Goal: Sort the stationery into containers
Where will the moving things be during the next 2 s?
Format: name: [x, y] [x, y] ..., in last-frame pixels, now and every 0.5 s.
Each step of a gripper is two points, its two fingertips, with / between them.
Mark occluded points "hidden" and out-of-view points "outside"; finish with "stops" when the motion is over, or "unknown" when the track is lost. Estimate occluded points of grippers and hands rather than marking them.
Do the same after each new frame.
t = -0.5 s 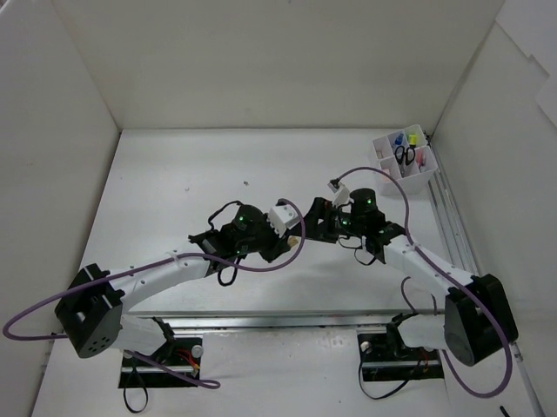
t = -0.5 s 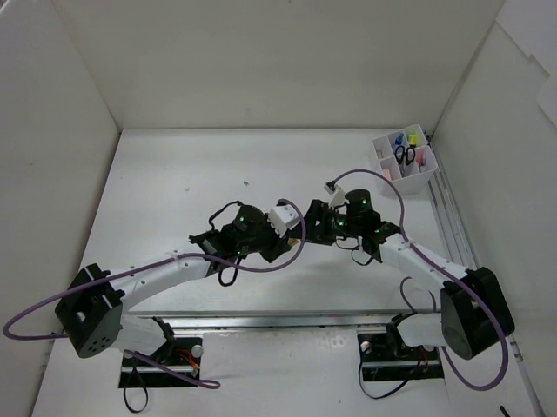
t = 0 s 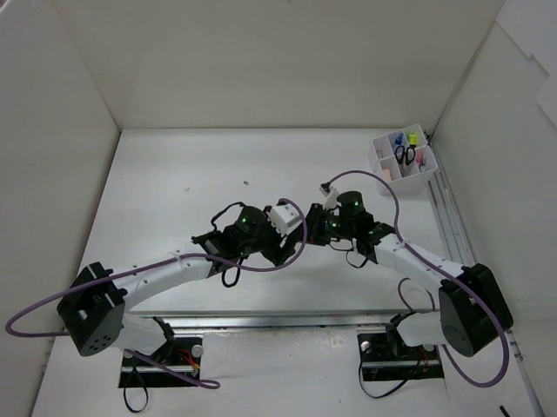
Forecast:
robot's left gripper: [282, 236]/[294, 249] [243, 226]/[270, 243] [218, 222]/[248, 233] [195, 221]/[225, 221] [183, 230]/[213, 223]
robot's right gripper: [290, 238]/[291, 238] [355, 142]/[357, 142] [378, 135]/[380, 134] [369, 140]/[395, 139] [373, 160]/[403, 169]

